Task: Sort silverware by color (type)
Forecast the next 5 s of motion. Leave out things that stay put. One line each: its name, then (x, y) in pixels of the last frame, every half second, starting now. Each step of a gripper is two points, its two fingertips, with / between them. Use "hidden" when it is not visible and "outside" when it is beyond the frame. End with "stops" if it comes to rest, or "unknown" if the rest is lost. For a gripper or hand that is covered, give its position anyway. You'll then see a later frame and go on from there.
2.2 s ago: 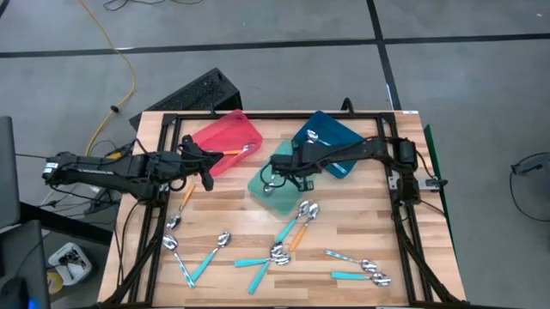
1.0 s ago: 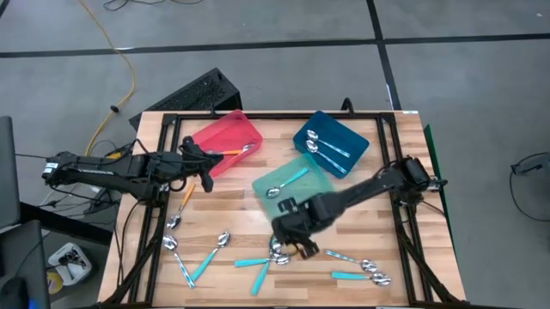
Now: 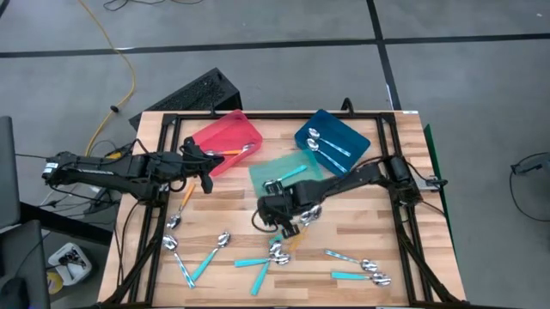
robot's left gripper: (224, 158)/(224, 158) (223, 158)/(223, 158) (224, 158)/(224, 158) (227, 178)/(227, 178) (226, 205)/(226, 205) (221, 221)/(221, 221) (213, 243)/(213, 243) (204, 247)/(204, 252) (203, 255)/(203, 264) (212, 244)/(214, 254) (211, 239)/(214, 249)
robot's right gripper: (274, 215)/(272, 210) (264, 194)/(264, 189) (263, 186)/(262, 181) (293, 204)/(293, 198) (292, 231)/(292, 226) (304, 235)/(304, 229) (306, 235)/(307, 227) (306, 237)/(307, 227) (305, 239)/(306, 229) stops

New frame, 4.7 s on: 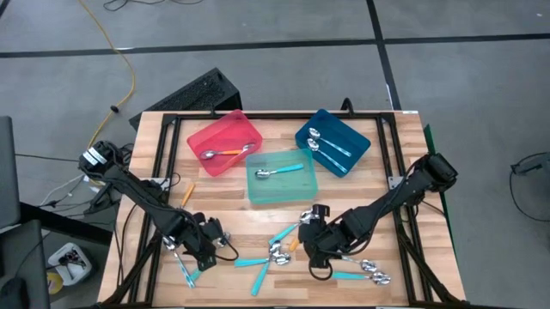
teal-handled spoon: (211, 256) (211, 256) (211, 257) (211, 257) (211, 256) (212, 250) (215, 236) (218, 222) (223, 190) (226, 177) (227, 174)
robot's left gripper: (212, 242)/(215, 252) (208, 243)/(211, 252) (208, 244)/(211, 254) (209, 246)/(213, 255) (213, 247)/(217, 256) (214, 252)/(214, 252) (215, 247)/(216, 248) (223, 218)/(223, 219) (227, 182)/(228, 183) (231, 171)/(232, 172) (231, 169)/(232, 170)
robot's right gripper: (305, 242)/(306, 232) (305, 242)/(306, 232) (305, 242)/(306, 232) (305, 243)/(306, 233) (306, 243)/(306, 233) (306, 242)/(306, 233) (301, 241)/(301, 231) (269, 219)/(270, 210) (252, 186)/(256, 178) (244, 174)/(248, 165) (240, 168)/(245, 160)

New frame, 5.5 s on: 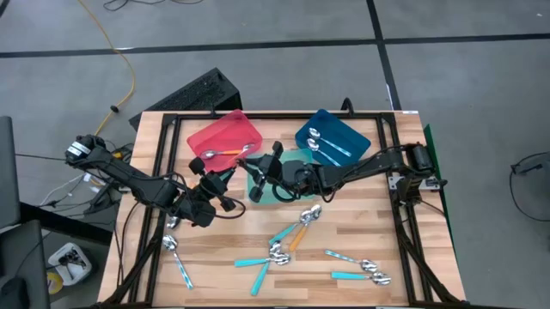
teal-handled spoon: (228, 173) (246, 163) (264, 152) (283, 141) (289, 164) (287, 172) (287, 173) hidden hidden hidden (276, 177)
robot's left gripper: (233, 169)/(233, 170) (233, 170)/(233, 171) (222, 160)/(227, 167) (209, 152)/(214, 160) (209, 152)/(214, 160) (208, 153)/(214, 161) stops
robot's right gripper: (241, 162)/(243, 157) (242, 160)/(243, 160) (253, 144)/(253, 144) (308, 131)/(308, 131) (313, 160)/(313, 160) (308, 167)/(308, 167) (298, 165)/(299, 165) (290, 149)/(290, 149) (277, 165)/(277, 164) (272, 174)/(271, 174) (262, 172)/(262, 172)

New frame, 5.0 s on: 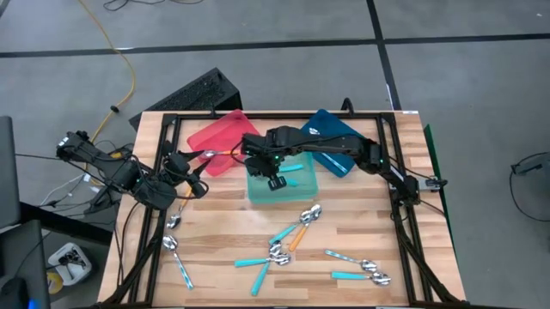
robot's left gripper: (204, 152)/(210, 159) (203, 152)/(209, 159) (203, 152)/(208, 159) (203, 152)/(208, 159) (203, 152)/(208, 159) (205, 157)/(211, 165) (211, 169)/(215, 177) (204, 182)/(209, 188) (194, 192)/(201, 200) (188, 193)/(196, 202) (186, 197)/(194, 206)
robot's right gripper: (262, 172)/(262, 172) (260, 176)/(259, 174) (255, 174)/(255, 173) (258, 177)/(258, 176) (257, 178)/(257, 176) (260, 177)/(259, 170) (279, 168)/(278, 159) (294, 163)/(294, 153) (298, 175)/(297, 165) stops

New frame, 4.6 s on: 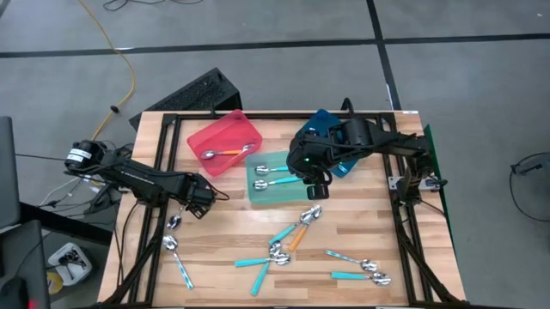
orange-handled spoon: (181, 207) (183, 208) (190, 216) (191, 217) (192, 217) (194, 217) (200, 211) (207, 203) (214, 195) (220, 197) (229, 197)
robot's left gripper: (187, 193)/(195, 202) (186, 197)/(194, 206) (202, 203)/(209, 212) (195, 208)/(200, 220) (189, 211)/(193, 222) (189, 215)/(191, 221) (190, 217)/(190, 218) (212, 208)/(212, 208) (217, 192)/(217, 192) (226, 192)/(226, 193) (236, 193)/(236, 194)
robot's right gripper: (300, 177)/(299, 167) (300, 180)/(299, 169) (300, 179)/(299, 169) (302, 182)/(300, 172) (302, 183)/(301, 174) (301, 183)/(300, 174) (300, 184)/(299, 174) (289, 183)/(287, 173) (278, 192)/(276, 182) (264, 193)/(263, 183) (247, 201)/(246, 184)

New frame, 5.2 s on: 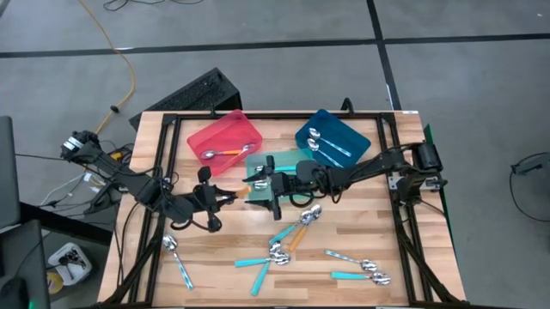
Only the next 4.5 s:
orange-handled spoon: (233, 197) (237, 195) (241, 193) (243, 192) (244, 184) (245, 164) (245, 143) (230, 136) (217, 130) (215, 133)
robot's left gripper: (237, 194)/(237, 195) (242, 190)/(242, 191) (244, 192)/(244, 193) (244, 191)/(244, 192) (238, 181)/(240, 193) (220, 169)/(224, 182) (218, 176)/(221, 190) (216, 182)/(219, 196) (212, 183)/(214, 198) (209, 184)/(211, 199)
robot's right gripper: (245, 201)/(243, 180) (245, 206)/(242, 185) (243, 196)/(242, 184) (243, 193)/(243, 188) (244, 191)/(244, 186) (247, 172)/(248, 168) (246, 139)/(247, 135) (236, 127)/(238, 124) (214, 128)/(216, 126) (214, 128)/(216, 126)

